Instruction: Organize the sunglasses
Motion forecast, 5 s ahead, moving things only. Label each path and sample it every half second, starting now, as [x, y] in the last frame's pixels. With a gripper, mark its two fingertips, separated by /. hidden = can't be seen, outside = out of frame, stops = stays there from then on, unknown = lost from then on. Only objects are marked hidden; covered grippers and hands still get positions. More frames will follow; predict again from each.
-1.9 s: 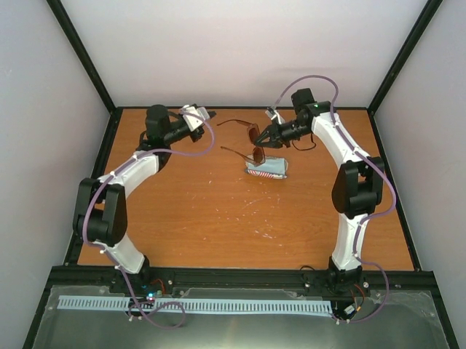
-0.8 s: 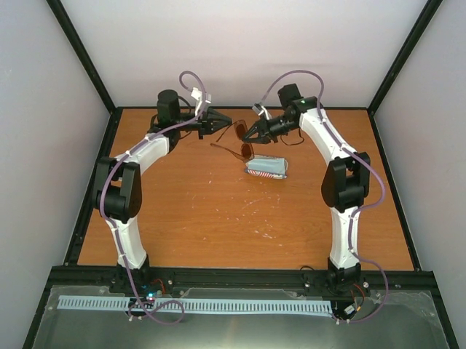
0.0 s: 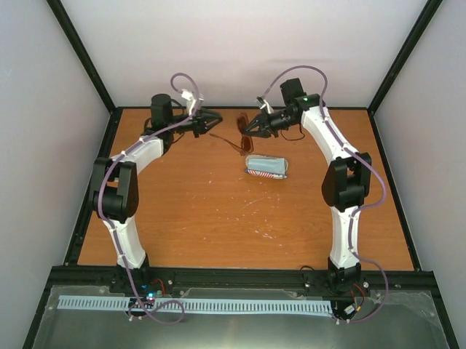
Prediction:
brown sunglasses: [242, 136] [251, 118] [236, 125] [233, 141] [253, 142] [275, 140] [283, 136] [285, 139] [286, 142] [283, 148] [272, 158]
robot's left gripper: [220, 116]/[222, 119] [206, 134]/[207, 134] [228, 144]/[228, 145] [231, 139]/[231, 139] [228, 126]/[228, 127] [239, 156]/[239, 156] [251, 189]/[251, 189] [251, 187]/[251, 187] [251, 182]/[251, 182] [255, 167]/[255, 167] [255, 164]/[255, 165]
robot's right gripper: [244, 133]/[244, 133] [255, 115]/[255, 116] [238, 122]/[238, 123] [230, 140]/[231, 140] [251, 142]/[252, 143] [277, 139]/[278, 140] [283, 135]/[284, 135] [285, 138]/[286, 139] [287, 140]/[288, 141] [284, 148]/[285, 148] [270, 160]/[270, 160]

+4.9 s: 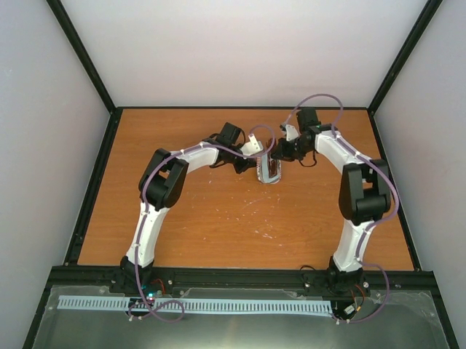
robot's right gripper: [272, 157]/[273, 157] [269, 163]/[270, 163] [270, 166]/[271, 167] [274, 163]/[275, 164] [273, 164]/[275, 165] [275, 158]/[281, 159] [287, 159]/[287, 159] [291, 164]/[291, 164] [283, 165]/[283, 165] stops

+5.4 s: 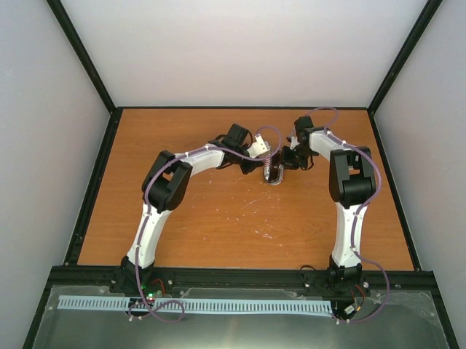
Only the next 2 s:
flag-patterned glasses case: [273, 167] [273, 170] [271, 172] [265, 171] [260, 170]
robot's left gripper: [263, 166]/[264, 166] [270, 168]/[270, 168] [277, 183]/[278, 185] [260, 145]/[269, 166] [172, 151]/[192, 163]
robot's right gripper: [281, 168]/[281, 168] [279, 169]/[279, 169] [273, 173]/[273, 173] [291, 168]/[298, 170] [306, 177]/[316, 181]

